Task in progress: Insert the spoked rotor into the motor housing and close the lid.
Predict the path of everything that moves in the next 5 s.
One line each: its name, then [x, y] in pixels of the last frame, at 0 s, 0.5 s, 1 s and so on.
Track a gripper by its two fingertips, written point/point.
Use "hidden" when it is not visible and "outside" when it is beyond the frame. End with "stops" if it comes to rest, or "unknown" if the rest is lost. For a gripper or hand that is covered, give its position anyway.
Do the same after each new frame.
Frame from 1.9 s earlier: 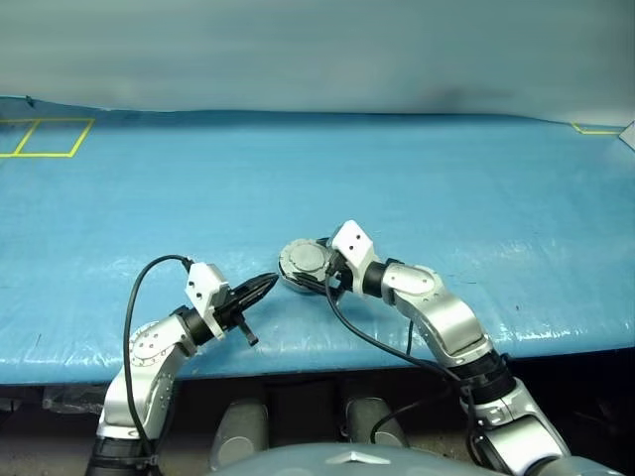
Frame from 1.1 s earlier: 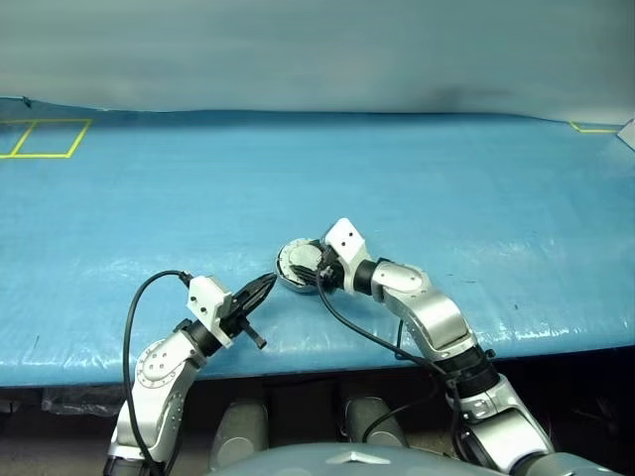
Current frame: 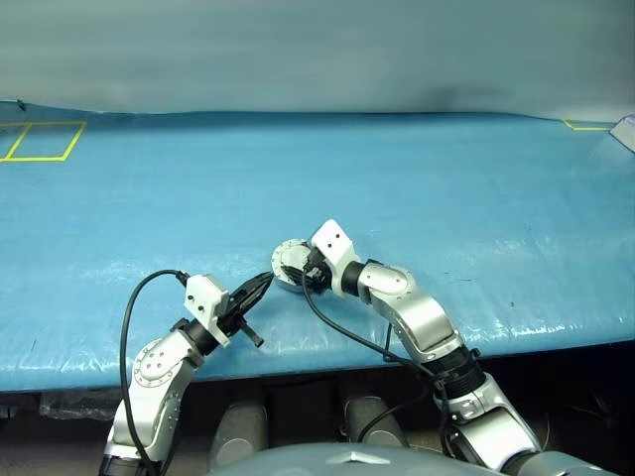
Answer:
left gripper: [271, 272]/[274, 275] [258, 253]/[261, 256] [278, 232]/[279, 235] [284, 244]/[284, 248] [289, 247]/[288, 251] stops
right gripper: [281, 267]/[301, 243] [281, 267]/[301, 243] [280, 268]/[300, 244] [281, 268]/[301, 244] [296, 273]/[319, 256] [318, 281]/[347, 277] [332, 270]/[339, 283] [326, 256]/[330, 278] [315, 255]/[317, 277] [307, 267]/[311, 284] [304, 276]/[307, 289]

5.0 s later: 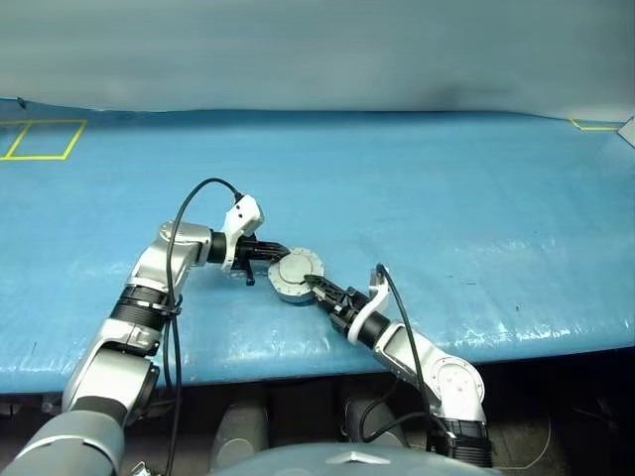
round silver lid: [296, 272] [300, 271] [299, 270] [298, 271] [297, 271] [291, 257] [282, 241] [268, 249] [261, 258] [247, 238] [234, 199]
round silver motor housing: [297, 278] [300, 277] [299, 276] [298, 278] [297, 278] [292, 263] [283, 247] [269, 253] [262, 261] [248, 242] [235, 203]
left gripper: [290, 251]/[289, 255] [291, 252]/[290, 256] [289, 252]/[288, 256] [288, 253]/[287, 257] [265, 236]/[265, 239] [257, 238]/[262, 249] [255, 244]/[266, 266] [255, 244]/[265, 270] [259, 246]/[264, 267] [249, 223]/[253, 243] [236, 185]/[240, 204]
right gripper: [304, 276]/[307, 289] [309, 263]/[313, 289] [312, 270]/[314, 289] [313, 278]/[314, 291] [311, 279]/[313, 291] [306, 264]/[309, 277] [299, 249]/[302, 262] [285, 254]/[289, 266] [279, 258]/[284, 271] [289, 266]/[305, 271] [303, 286]/[335, 271]

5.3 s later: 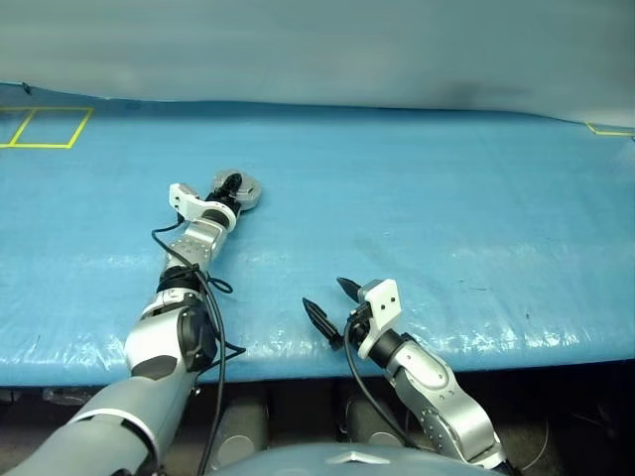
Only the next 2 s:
round silver lid: [236, 185] [225, 190] [217, 192] [223, 191] [228, 190]
round silver motor housing: [237, 190] [226, 195] [218, 198] [224, 197] [229, 196]
left gripper: [238, 174]/[241, 191] [220, 183]/[222, 196] [209, 209]/[211, 215] [217, 239]/[239, 254] [222, 263]/[261, 284]
right gripper: [303, 297]/[336, 278] [300, 300]/[335, 280] [299, 299]/[332, 280] [319, 291]/[353, 271] [335, 285]/[371, 264]

